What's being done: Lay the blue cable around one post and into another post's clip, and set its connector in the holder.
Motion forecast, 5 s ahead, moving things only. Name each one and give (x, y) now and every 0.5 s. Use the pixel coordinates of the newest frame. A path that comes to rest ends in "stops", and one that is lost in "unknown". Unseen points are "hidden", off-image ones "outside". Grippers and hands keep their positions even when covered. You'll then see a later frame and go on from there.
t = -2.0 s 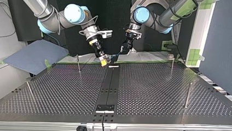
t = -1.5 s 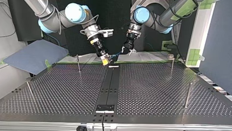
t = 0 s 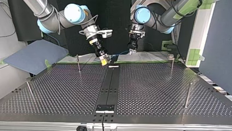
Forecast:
blue cable: (121, 53) (126, 55) (132, 57) (137, 62) (146, 65) (156, 69) (164, 74) (170, 80) (173, 86) (173, 88) (171, 87)
robot's left gripper: (131, 54) (142, 58) (153, 60) (165, 65) (181, 67) (199, 72) (202, 82) (213, 91) (220, 104) (217, 105) (207, 103)
robot's right gripper: (106, 61) (105, 62) (107, 63) (110, 66) (113, 70) (121, 72) (126, 77) (133, 80) (135, 84) stops

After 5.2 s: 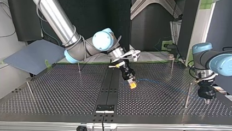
blue cable: (170, 87) (166, 86) (162, 85) (158, 87) (152, 89) (146, 88) (142, 84) (140, 81) (139, 77) (138, 74) (135, 65)
robot's left gripper: (208, 103) (203, 97) (192, 92) (189, 92) (190, 90) (185, 88) stops
robot's right gripper: (134, 83) (132, 83) (126, 81) (117, 78) (103, 78) (90, 76) (76, 73) (61, 66) (53, 59) (50, 46) (48, 36)

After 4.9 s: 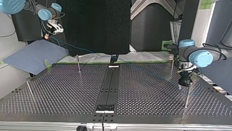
blue cable: (135, 66) (134, 62) (136, 63) (137, 64) (138, 63) stops
robot's left gripper: (185, 90) (181, 90) (175, 89) (166, 86) (166, 78) (167, 68) (159, 57) (160, 55) (159, 53) (164, 58) (181, 66)
robot's right gripper: (49, 37) (52, 32) (52, 36) (52, 39) (53, 39) (55, 40) (55, 40) stops

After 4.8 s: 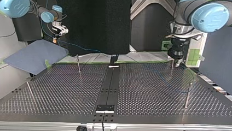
robot's left gripper: (174, 63) (183, 70) (191, 81) (194, 87) (193, 84) (193, 80) (193, 72) (192, 72) (202, 72) (198, 77) (190, 80)

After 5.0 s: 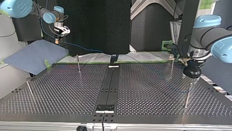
blue cable: (140, 63) (140, 63) (140, 63) (143, 66) (145, 69) (146, 70) (145, 70) (143, 70) stops
robot's left gripper: (190, 80) (195, 81) (201, 88) (220, 100) (226, 114) (218, 112) (210, 108) (202, 102) (195, 92) (191, 84) (185, 78)

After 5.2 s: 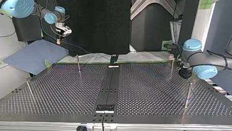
robot's left gripper: (184, 78) (183, 79) (184, 81) (184, 81) (188, 83) (187, 83) (191, 84) (190, 85) (190, 87) (191, 88) (194, 87)

